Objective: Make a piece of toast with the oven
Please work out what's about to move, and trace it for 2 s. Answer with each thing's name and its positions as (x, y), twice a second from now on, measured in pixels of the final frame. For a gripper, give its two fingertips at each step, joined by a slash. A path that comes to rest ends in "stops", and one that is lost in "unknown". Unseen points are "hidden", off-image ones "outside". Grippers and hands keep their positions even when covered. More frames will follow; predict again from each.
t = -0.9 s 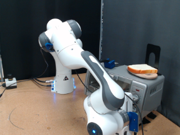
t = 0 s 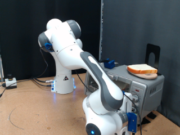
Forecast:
gripper: (133, 112)/(133, 110) (133, 112)/(132, 110) (133, 112)/(132, 110) (131, 117)/(130, 111) (124, 115)/(120, 99)

